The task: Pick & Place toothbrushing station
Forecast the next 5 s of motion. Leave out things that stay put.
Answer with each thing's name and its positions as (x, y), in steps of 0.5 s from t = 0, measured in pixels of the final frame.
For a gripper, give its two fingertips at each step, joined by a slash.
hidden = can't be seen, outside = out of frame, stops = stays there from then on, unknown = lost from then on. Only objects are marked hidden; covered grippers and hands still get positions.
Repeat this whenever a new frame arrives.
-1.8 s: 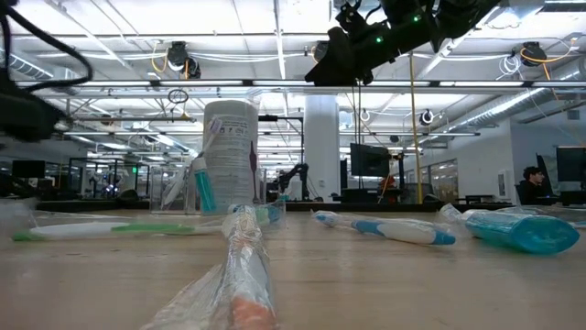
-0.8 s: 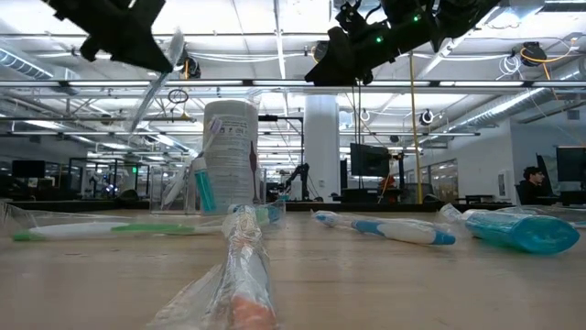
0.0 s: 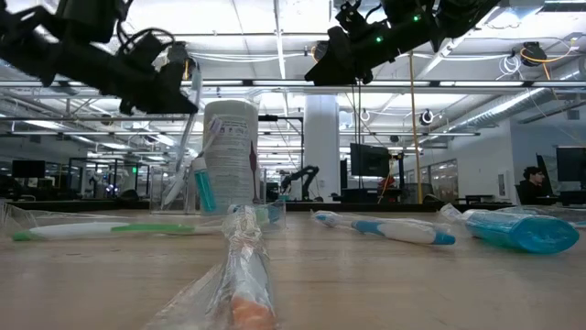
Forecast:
wrapped light-blue toothbrush: (189, 124) (177, 148) (172, 161) stops
small blue mouthwash bottle: (255, 214) (255, 214) (255, 214) (255, 214) (255, 214) (255, 214) (255, 214) (255, 214) (251, 201) (243, 177) (235, 154)
wrapped purple toothbrush: (254, 159) (248, 159) (233, 161) stops
robot's left gripper: (196, 110)/(197, 109) (180, 138)/(182, 138) (179, 151)/(184, 150) (189, 111)/(199, 106) (220, 62)/(226, 56) (223, 70)/(227, 64) (230, 42)/(234, 37) (229, 38)/(234, 34) (228, 54)/(233, 48) (225, 67)/(230, 59) (226, 67)/(227, 55)
robot's right gripper: (307, 78)/(315, 82) (307, 78)/(315, 82) (307, 78)/(315, 82) (307, 78)/(315, 82) (310, 88)/(318, 92) (315, 101)/(323, 107) (282, 100)/(290, 112) (243, 159)/(259, 167) (248, 219)/(267, 221) (258, 229)/(268, 226) (247, 168)/(253, 161)

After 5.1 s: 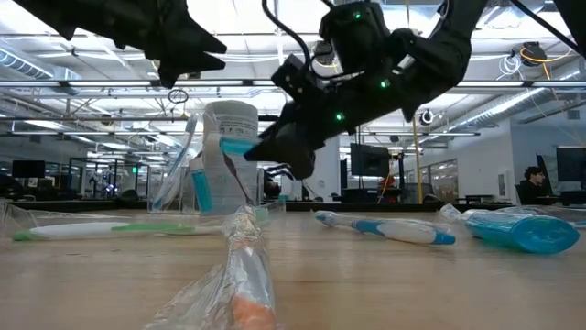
small blue mouthwash bottle: (233, 146) (222, 112) (215, 96) (215, 92) (214, 89) (211, 92) (196, 108) (161, 122) (207, 138) (221, 127) (197, 140)
wrapped purple toothbrush: (229, 162) (229, 162) (229, 162) (229, 162) (229, 162) (229, 162) (229, 162) (229, 162) (236, 161) (256, 158) (257, 158)
robot's left gripper: (225, 65)/(226, 50) (207, 94)/(210, 80) (205, 94)/(208, 75) (209, 90)/(212, 71) (209, 87)/(211, 75) (207, 89)/(209, 78) (185, 95)/(189, 86) (157, 114)/(164, 109) (204, 138)/(211, 133) (221, 112)/(227, 107) (191, 126)/(197, 124)
robot's right gripper: (249, 155)/(255, 144) (231, 124)/(236, 111) (228, 111)/(235, 99) (227, 102)/(235, 93) (227, 102)/(235, 93) (226, 108)/(236, 95) (247, 147)/(257, 128) (251, 156)/(261, 138) (252, 157)/(261, 139) stops

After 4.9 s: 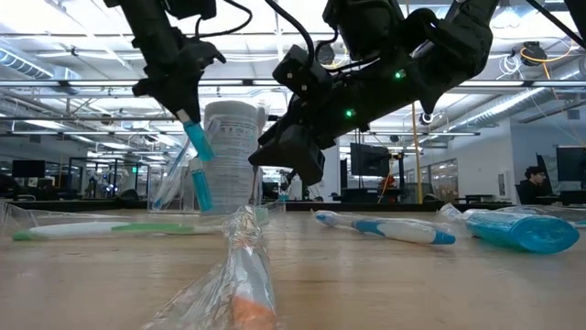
small blue mouthwash bottle: (196, 137) (200, 150) (203, 163) (206, 177) (205, 184) stops
robot's left gripper: (192, 125)/(198, 123) (194, 137)/(200, 135) (205, 141)/(212, 141) (199, 161)/(206, 161) (196, 151)/(207, 151) (199, 93)/(204, 89) (185, 65)/(187, 63) (175, 86)/(178, 84) (180, 90)/(182, 88) stops
robot's right gripper: (253, 159)/(262, 142) (253, 159)/(262, 142) (253, 159)/(263, 143) (253, 159)/(263, 143) (253, 159)/(263, 143) (254, 162)/(264, 146) (264, 181)/(273, 166) (339, 131)/(351, 126) (506, 164)/(512, 159) (572, 224)/(575, 212) (573, 231)/(575, 226)

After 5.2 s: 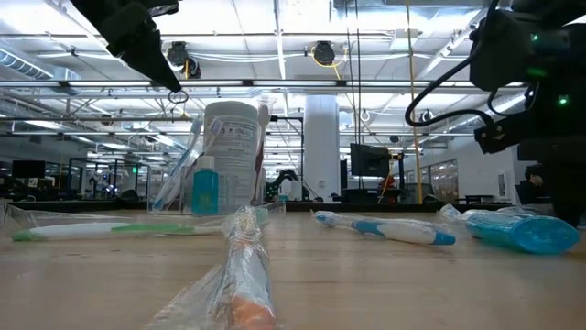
wrapped blue and white toothbrush: (563, 221) (478, 178) (337, 78) (287, 65) (275, 104) (266, 142) (266, 152) (266, 154) (268, 156) stops
robot's left gripper: (181, 90)/(181, 89) (196, 77)/(197, 74) (199, 73)/(201, 70) (199, 73)/(202, 69) (202, 70)/(205, 66) (202, 70)/(205, 66) (202, 69)/(205, 66) (203, 68)/(206, 64) (210, 60)/(212, 56) (210, 59)/(211, 52) (208, 100)/(208, 91)
robot's right gripper: (567, 229)/(567, 229) (441, 155)/(441, 155) (328, 16)/(328, 16) (296, 47)/(296, 47) (270, 93)/(270, 93) (273, 128)/(274, 128) (272, 109)/(278, 112) (277, 121)/(282, 124) (279, 120)/(285, 123) (307, 130)/(315, 133) (324, 146)/(330, 147)

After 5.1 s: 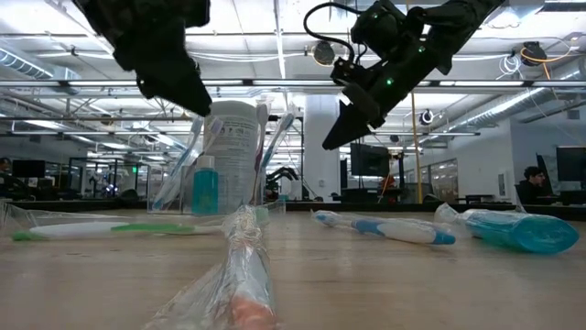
wrapped green and white toothbrush: (136, 228) (136, 228) (133, 225) (144, 190) (168, 78) (179, 75) (183, 107) (186, 139) (183, 159) (180, 164) (180, 164)
robot's left gripper: (211, 114)/(212, 106) (220, 213)/(224, 211) (209, 235)/(209, 237) (216, 191)/(216, 191) (213, 47)/(213, 47) (217, 60)/(217, 60) (202, 81)/(202, 81) (206, 107)/(206, 107) (198, 141)/(199, 141) (193, 139)/(194, 139) (193, 139)/(194, 139)
robot's right gripper: (325, 146)/(330, 146) (316, 136)/(319, 133) (315, 134)/(318, 132) (315, 134)/(318, 132) (312, 130)/(316, 130) (310, 127)/(314, 126) (301, 112)/(307, 113) (300, 109)/(306, 110) (300, 109)/(306, 110) (302, 113)/(307, 114) (302, 114)/(308, 116)

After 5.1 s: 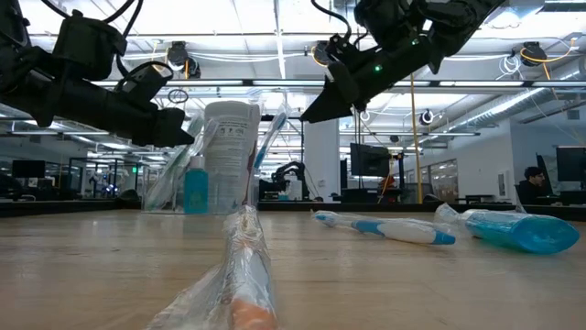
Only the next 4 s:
blue mouthwash bottle with white cap: (520, 231) (520, 231) (520, 231) (520, 231) (520, 231) (519, 231) (516, 232) (506, 230) (494, 229)
robot's left gripper: (193, 139)/(194, 139) (190, 136)/(198, 135) (202, 95)/(209, 92) (216, 66)/(223, 63) (222, 60)/(230, 56) (228, 69)/(235, 65) stops
robot's right gripper: (304, 118)/(311, 120) (341, 146)/(343, 147) (340, 113)/(346, 124) (327, 37)/(334, 70) (350, 15)/(364, 61) (474, 179)/(506, 202) (471, 216)/(498, 236) (461, 217)/(477, 231) (468, 220)/(472, 225)

